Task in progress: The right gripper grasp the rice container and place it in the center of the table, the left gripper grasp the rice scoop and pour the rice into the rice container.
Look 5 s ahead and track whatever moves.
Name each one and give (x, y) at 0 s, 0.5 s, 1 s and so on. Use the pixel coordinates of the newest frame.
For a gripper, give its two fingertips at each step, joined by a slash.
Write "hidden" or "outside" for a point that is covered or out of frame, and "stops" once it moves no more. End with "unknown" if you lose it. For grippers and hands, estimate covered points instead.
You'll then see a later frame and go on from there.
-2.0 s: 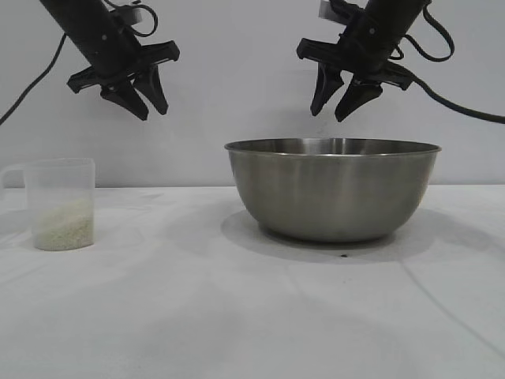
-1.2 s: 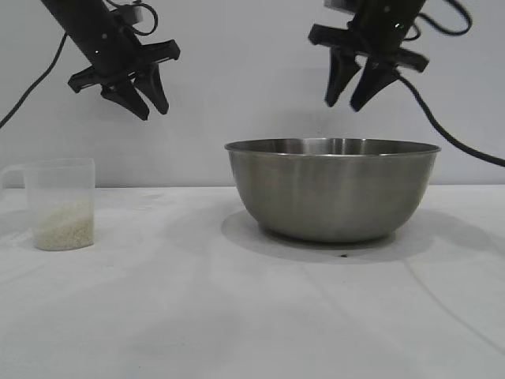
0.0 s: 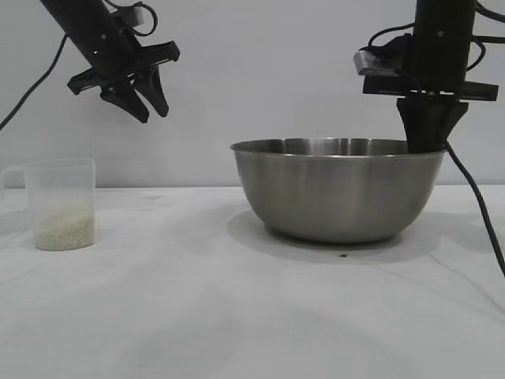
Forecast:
stainless steel bowl: (337, 186) (273, 200) (270, 210) stops
clear plastic rice scoop: (59, 203) (59, 203) (59, 203) (62, 203) (62, 203) (62, 203) (62, 203) (62, 203) (62, 203) (62, 203) (65, 191)
left gripper: (145, 122)/(165, 116) (144, 126)/(164, 120) (144, 117)/(164, 110) (136, 76)/(156, 70) (95, 79)/(120, 74) (55, 81)/(84, 77) (2, 111)/(36, 107) (0, 133)/(2, 128) outside (8, 201)/(0, 205) (28, 177)/(18, 179)
right gripper: (421, 164)/(431, 164) (363, 169)/(374, 170) (344, 111)/(381, 112) outside outside outside outside outside outside outside outside

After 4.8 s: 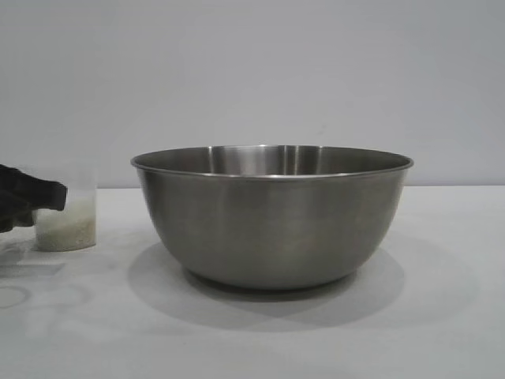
clear plastic rice scoop: (62, 203) (71, 166) (155, 46) (169, 61) (184, 76) (201, 77) (221, 68) (217, 71) (232, 47) (153, 33) (68, 89)
left gripper: (22, 191)/(12, 193) (40, 148)/(32, 148) (144, 11)/(136, 8) (182, 29)/(179, 23) (221, 47)/(223, 39) (253, 50)/(259, 39) (274, 40)/(282, 29) (271, 46)/(279, 35) (259, 17)/(267, 8) (153, 15)/(162, 10) (55, 81)/(66, 78)

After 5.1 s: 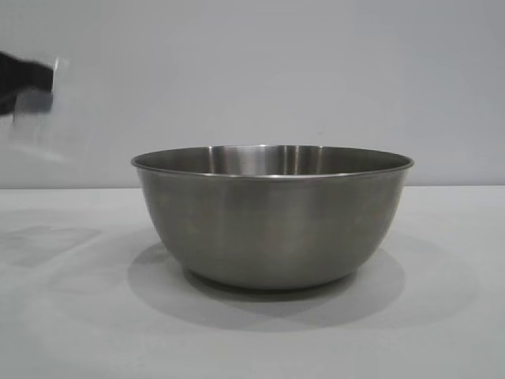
clear plastic rice scoop: (50, 109) (52, 156) (58, 186) (62, 208) (62, 210) stops
left gripper: (36, 103)/(47, 99) (34, 149)/(45, 145) (39, 170)/(50, 167) (42, 186)/(53, 182) outside outside outside outside outside outside outside

